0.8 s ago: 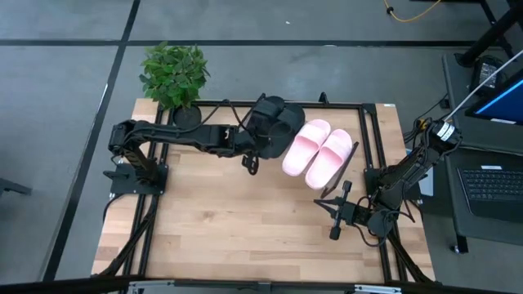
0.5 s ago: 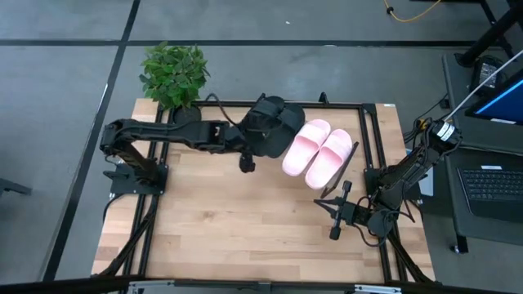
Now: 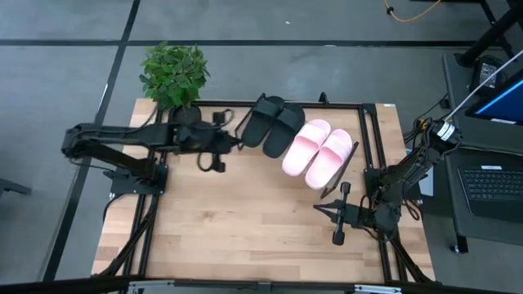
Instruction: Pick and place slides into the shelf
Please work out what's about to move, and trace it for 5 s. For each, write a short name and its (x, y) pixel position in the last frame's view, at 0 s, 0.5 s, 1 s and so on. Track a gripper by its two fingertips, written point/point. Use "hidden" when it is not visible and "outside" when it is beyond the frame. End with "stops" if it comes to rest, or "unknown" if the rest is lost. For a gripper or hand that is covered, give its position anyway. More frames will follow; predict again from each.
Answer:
robot's left gripper: (242, 140)/(242, 140) (217, 142)/(217, 142) (209, 147)/(209, 147) (210, 151)/(210, 151) stops
robot's right gripper: (313, 206)/(314, 206) (326, 200)/(326, 200) (342, 185)/(342, 185) (343, 181)/(343, 181) (347, 175)/(347, 175) (347, 175)/(347, 175) (347, 176)/(347, 174) (337, 188)/(337, 187) (330, 171)/(330, 170) stops

